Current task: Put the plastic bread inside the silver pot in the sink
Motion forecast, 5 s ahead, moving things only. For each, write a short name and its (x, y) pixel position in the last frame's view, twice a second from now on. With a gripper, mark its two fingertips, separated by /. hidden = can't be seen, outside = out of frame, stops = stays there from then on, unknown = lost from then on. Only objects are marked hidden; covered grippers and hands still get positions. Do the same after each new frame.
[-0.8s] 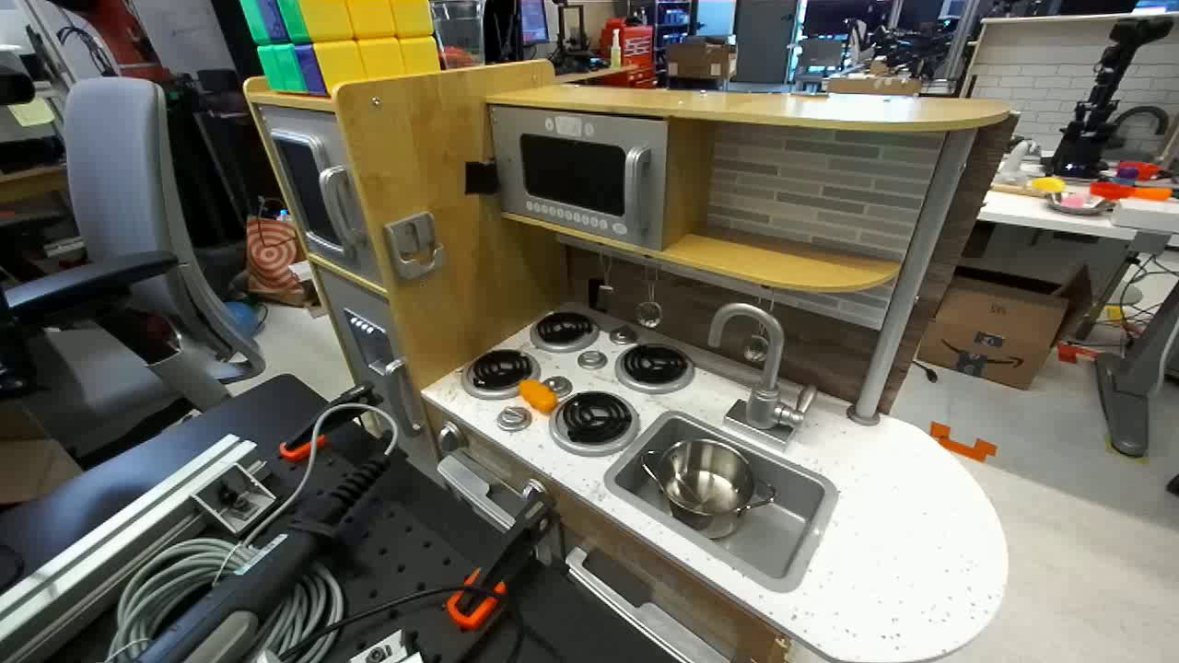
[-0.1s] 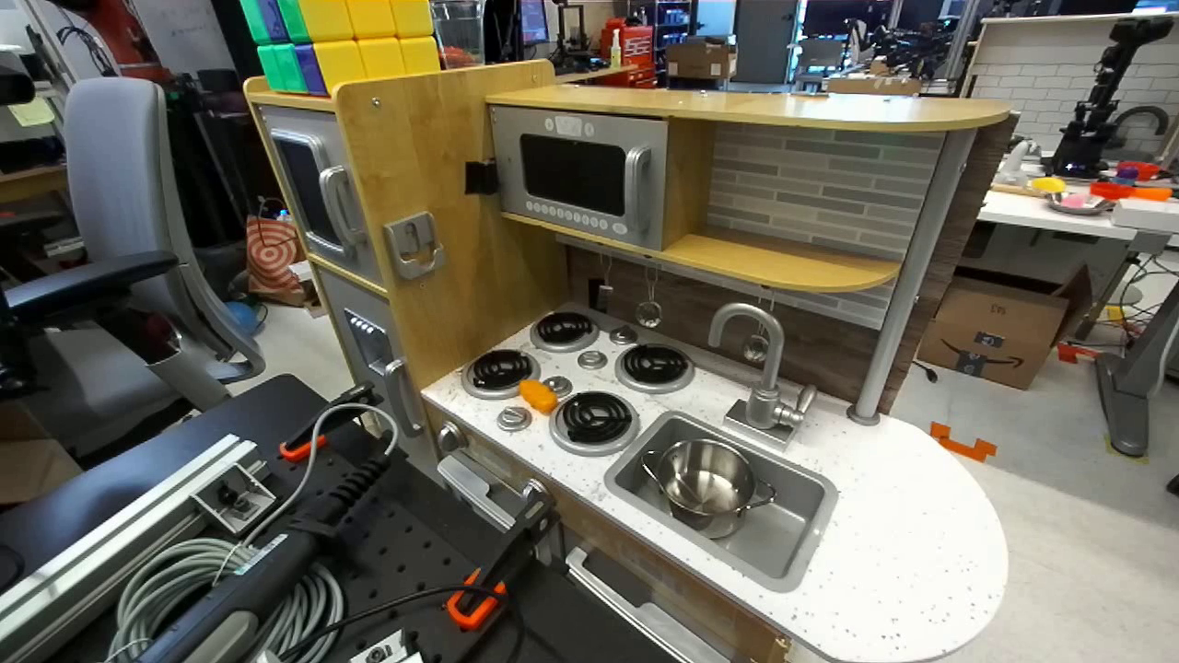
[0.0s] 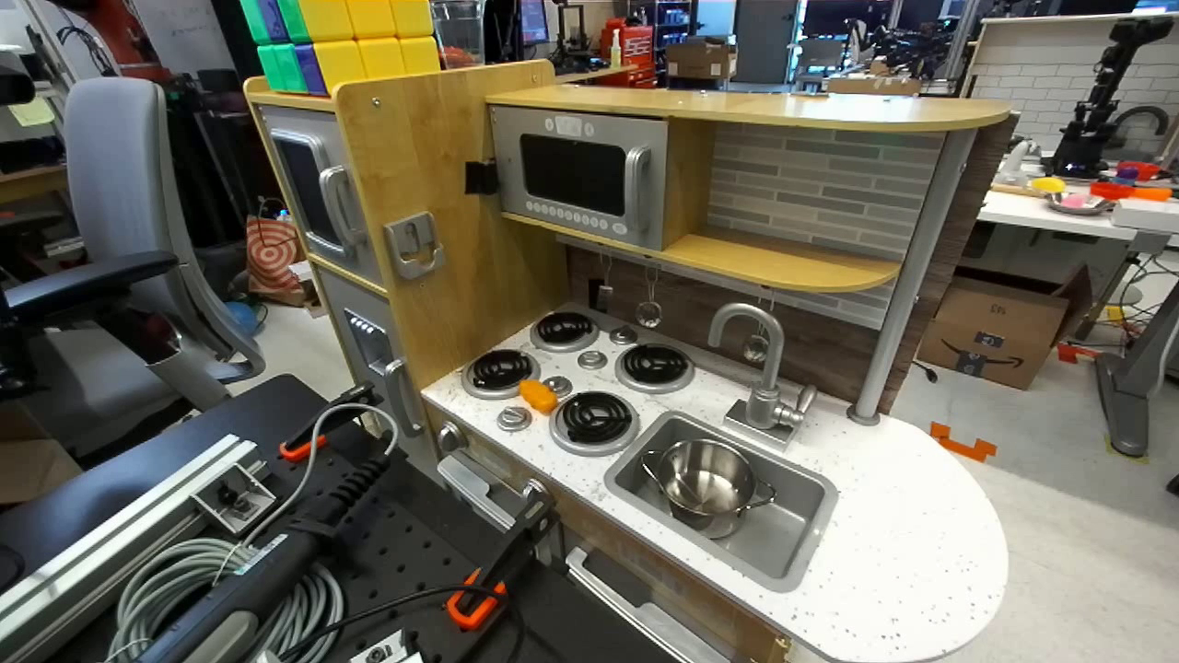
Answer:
gripper: outside (506, 169)/(462, 149) (483, 283)/(460, 254) (484, 281)/(462, 252) (484, 281)/(462, 252) (484, 315)/(468, 279) (523, 321)/(533, 278) (521, 329)/(549, 291) (528, 342)/(560, 304) (511, 382)/(548, 347) (507, 393)/(537, 352)

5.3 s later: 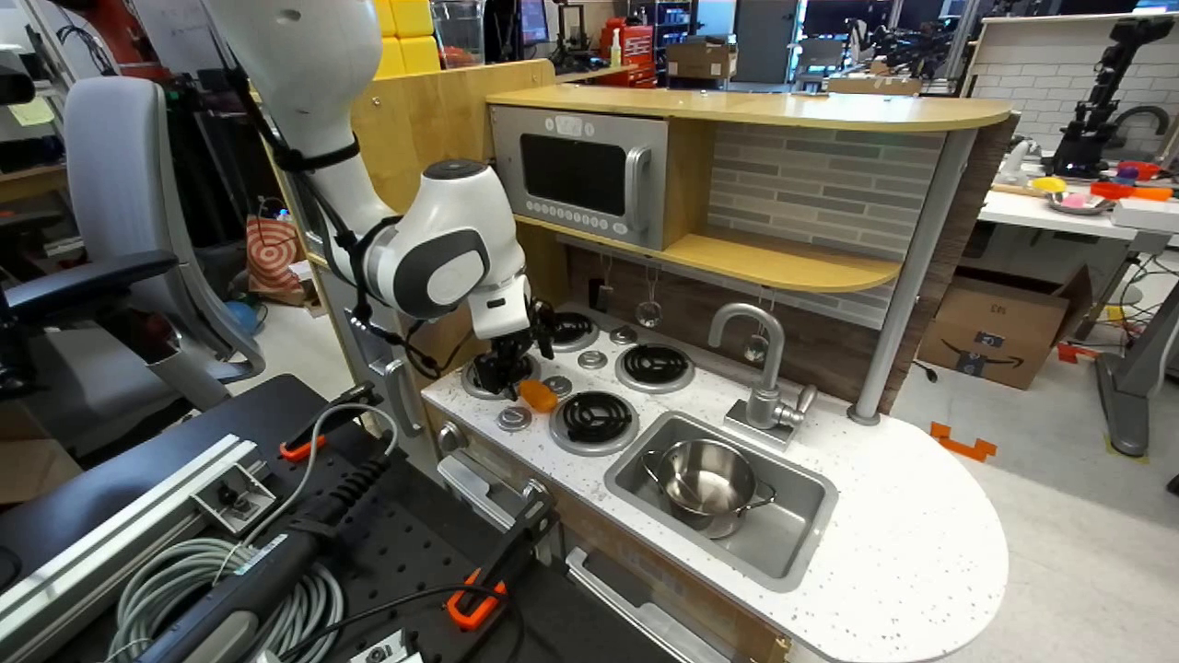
orange plastic bread: (538, 396) (538, 396) (543, 392) (556, 378) (623, 384) (697, 419) (732, 454) (728, 466) (727, 481) (726, 499) (712, 507)
gripper: (513, 395)/(546, 357) (521, 396)/(559, 364) (533, 398)/(561, 379) (550, 388)/(562, 381) (604, 405)/(617, 396) (692, 432)/(707, 423) (730, 482)/(746, 474) (714, 478)/(729, 471) (723, 494)/(738, 486) (716, 506)/(743, 491) (698, 507)/(745, 476)

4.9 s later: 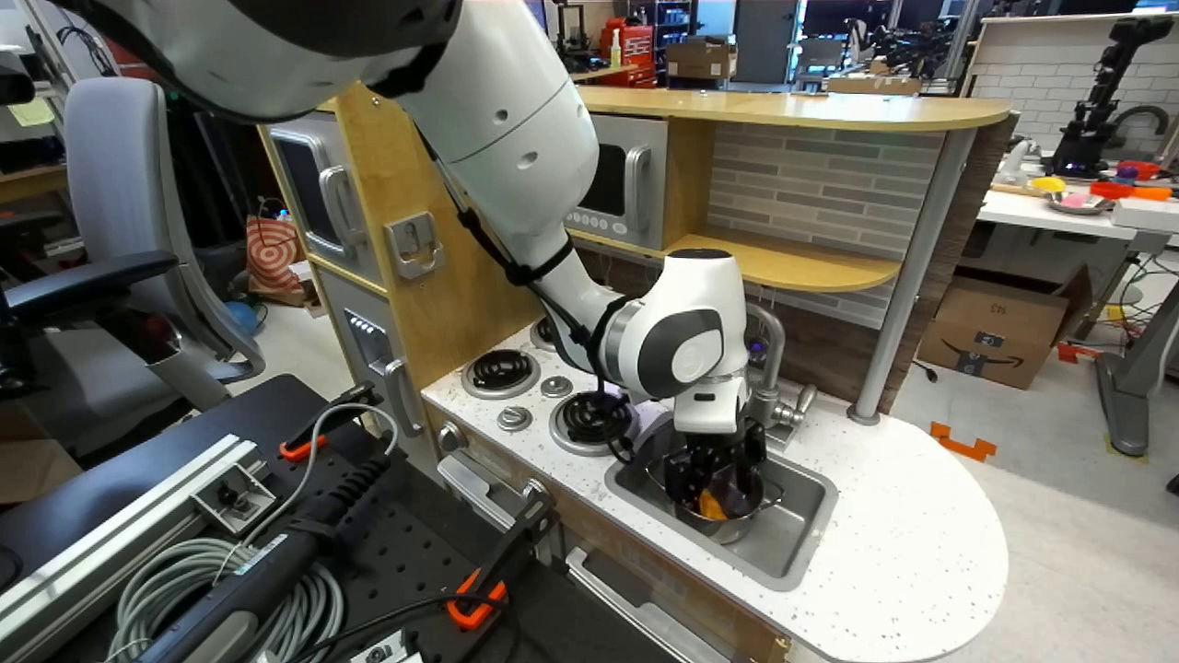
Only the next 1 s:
gripper: (697, 517)/(742, 491) (719, 443)/(748, 417) (709, 391)/(720, 381)

